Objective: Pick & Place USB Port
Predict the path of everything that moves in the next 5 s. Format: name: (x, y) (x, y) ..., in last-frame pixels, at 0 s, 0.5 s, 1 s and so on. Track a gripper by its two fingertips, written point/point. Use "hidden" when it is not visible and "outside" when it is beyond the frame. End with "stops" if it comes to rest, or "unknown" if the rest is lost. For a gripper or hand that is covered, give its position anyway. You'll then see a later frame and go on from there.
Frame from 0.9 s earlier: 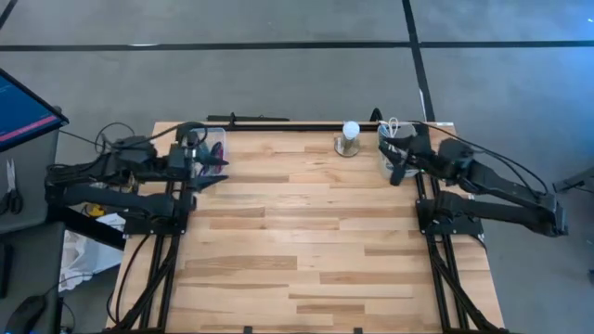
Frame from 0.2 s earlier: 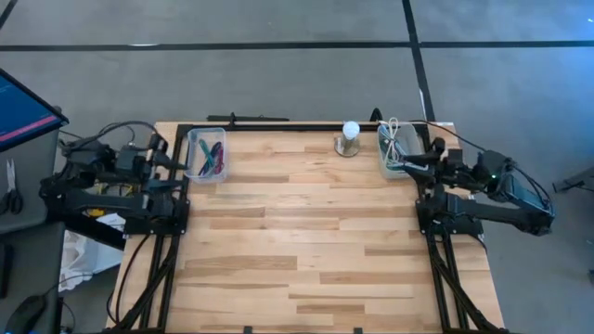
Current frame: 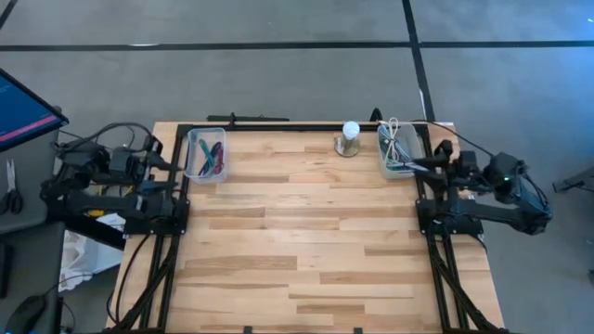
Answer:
robot's left gripper: (185, 170)/(182, 183) (166, 173)/(163, 186) (164, 180)/(159, 192) (158, 188)/(152, 201) (189, 201)/(182, 213) (211, 212)/(205, 223) (220, 216)/(214, 226) (221, 222)/(215, 232) stops
robot's right gripper: (409, 171)/(409, 162) (414, 172)/(414, 164) (415, 173)/(414, 165) (413, 175)/(412, 167) (398, 181)/(398, 172) (389, 192)/(388, 183) (380, 197)/(379, 188) (374, 201)/(373, 192) stops

